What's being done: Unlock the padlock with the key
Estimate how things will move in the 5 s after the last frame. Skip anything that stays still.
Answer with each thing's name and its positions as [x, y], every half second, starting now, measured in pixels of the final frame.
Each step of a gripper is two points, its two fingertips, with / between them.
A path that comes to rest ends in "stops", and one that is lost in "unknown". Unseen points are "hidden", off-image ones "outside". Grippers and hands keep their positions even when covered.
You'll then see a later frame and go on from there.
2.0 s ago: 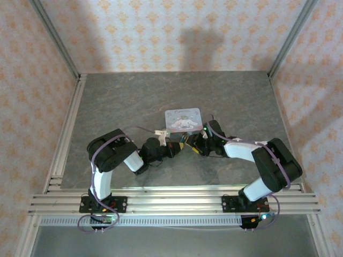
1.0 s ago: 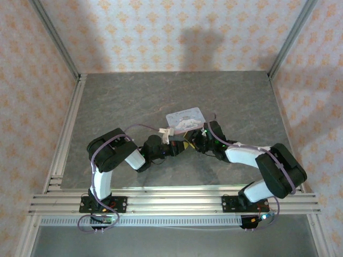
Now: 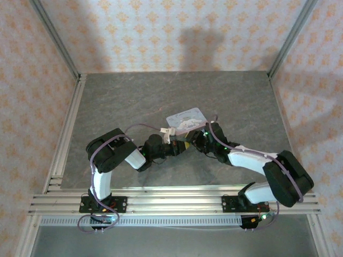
small teal padlock: [189, 139] [183, 137] [180, 136] [180, 136] [180, 136] [181, 136] [181, 136] [182, 138] [183, 140] [185, 142] [190, 140]
small metal key: [186, 145] [180, 142] [176, 141] [176, 140] [177, 140] [177, 141] [177, 141] [180, 144] [183, 147] [186, 150] [193, 148]
robot's left gripper: [188, 144]/[188, 144] [181, 143]/[181, 143] [176, 142]/[176, 142] [177, 141]/[177, 141] [178, 140]/[178, 140] [178, 142]/[178, 142] [178, 142]/[178, 142] [179, 143]/[179, 143] [177, 145]/[180, 144] [169, 144]/[174, 143] [170, 145]/[175, 144]
robot's right gripper: [187, 136]/[191, 140] [201, 136]/[202, 138] [195, 141]/[195, 141] [189, 140]/[192, 143] [185, 139]/[187, 142] [186, 134]/[188, 137] [182, 136]/[185, 140] [179, 137]/[181, 140] [181, 140]/[182, 141] [188, 145]/[188, 145] [193, 141]/[194, 141]

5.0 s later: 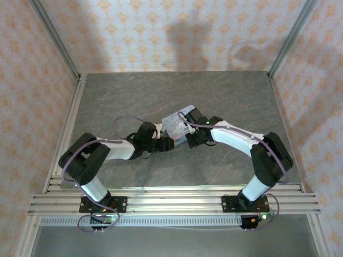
light blue cartoon tin box: [181, 125] [184, 125] [186, 125] [187, 125] [189, 125] [183, 124] stops
small teal padlock: [190, 140] [192, 141] [190, 142] [188, 142] [186, 142] [181, 140] [178, 140] [178, 140] [179, 139] stops
small metal key: [193, 148] [195, 148] [192, 148] [190, 149] [188, 149] [183, 148] [179, 147] [176, 147] [178, 146] stops
robot's left gripper: [170, 145]/[175, 144] [170, 141]/[175, 140] [171, 139]/[176, 138] [171, 137]/[176, 137] [172, 136]/[176, 135] [168, 139]/[173, 138] [161, 142]/[167, 142] [159, 144]/[165, 143] [162, 145]/[169, 145] [173, 147]/[178, 147] [177, 143]/[182, 143]
robot's right gripper: [193, 141]/[194, 141] [193, 141]/[193, 141] [190, 143]/[191, 142] [191, 141]/[192, 141] [190, 142]/[190, 141] [182, 141]/[182, 141] [177, 140]/[182, 142] [177, 139]/[183, 141] [177, 138]/[183, 140] [183, 128]/[190, 131] [194, 121]/[201, 124]

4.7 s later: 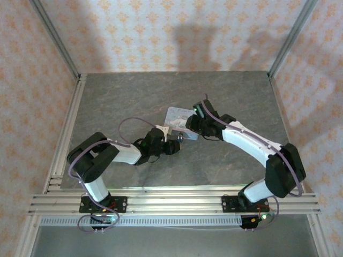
light blue cartoon tin box: [183, 123] [182, 123] [181, 124] [176, 126] [172, 129] [169, 129] stops
small teal padlock: [180, 138] [180, 138] [175, 139] [165, 141] [159, 142] [156, 141] hidden hidden hidden hidden [213, 153]
small metal key: [180, 145] [180, 145] [176, 146] [169, 147] [164, 148] [161, 146] hidden hidden hidden hidden [211, 158]
robot's left gripper: [175, 145]/[180, 145] [178, 141]/[182, 141] [177, 140]/[177, 140] [167, 142]/[167, 142] [158, 143]/[158, 143] [156, 140]/[156, 140] [151, 136]/[151, 136] [150, 124]/[150, 124] [198, 136]/[198, 136] [205, 150]/[210, 150] [172, 117]/[192, 122]
robot's right gripper: [189, 124]/[196, 127] [196, 121]/[202, 124] [199, 118]/[206, 122] [200, 114]/[207, 117] [201, 118]/[208, 121] [201, 122]/[208, 124] [202, 122]/[209, 125] [207, 121]/[214, 124] [221, 135]/[229, 138] [228, 144]/[238, 149] [228, 131]/[248, 139]

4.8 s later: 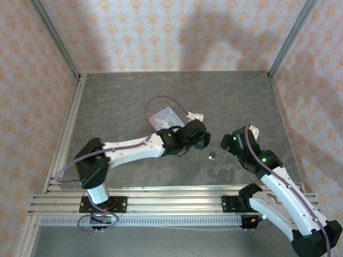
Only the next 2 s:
robot's left gripper: [196, 133]/[206, 136] [119, 114]/[140, 116] [99, 131]/[119, 129] [104, 121]/[122, 120] [104, 119]/[123, 118]
robot's right gripper: [227, 139]/[245, 147] [228, 124]/[249, 129] [237, 120]/[256, 126] [234, 119]/[252, 124] [234, 116]/[252, 121]

